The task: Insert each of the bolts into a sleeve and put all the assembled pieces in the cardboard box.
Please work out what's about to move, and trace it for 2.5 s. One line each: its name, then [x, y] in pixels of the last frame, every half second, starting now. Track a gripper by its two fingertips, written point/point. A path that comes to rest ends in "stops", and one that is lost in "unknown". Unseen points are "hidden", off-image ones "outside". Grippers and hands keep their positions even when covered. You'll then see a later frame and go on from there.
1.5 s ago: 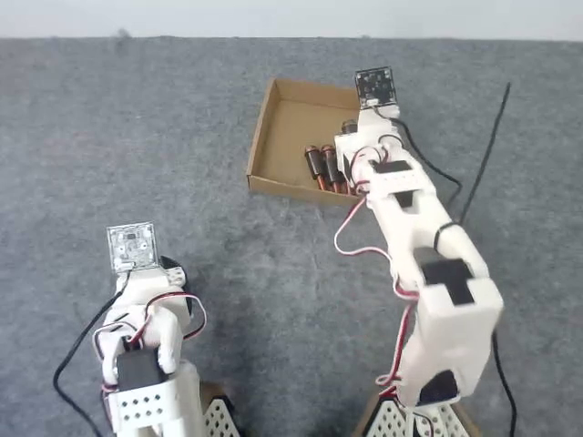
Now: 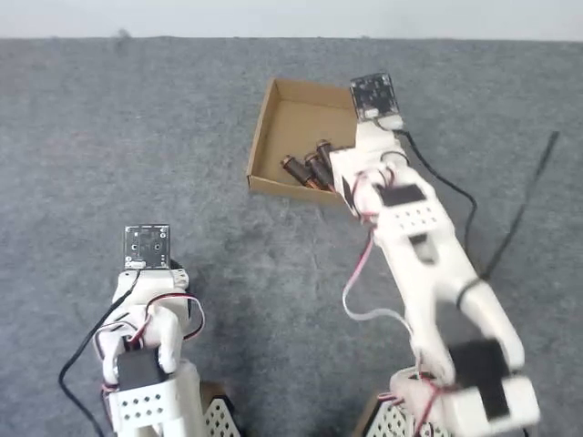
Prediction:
left gripper: [163, 261]/[170, 260] [163, 261]/[170, 260] [163, 261]/[170, 260] [163, 261]/[170, 260] [166, 270]/[173, 269] [168, 279]/[176, 279]
right gripper: [343, 151]/[362, 148] [366, 199]/[383, 200] [380, 226]/[390, 227] [385, 290]/[394, 289] [385, 295]/[393, 293] [384, 300]/[392, 298]

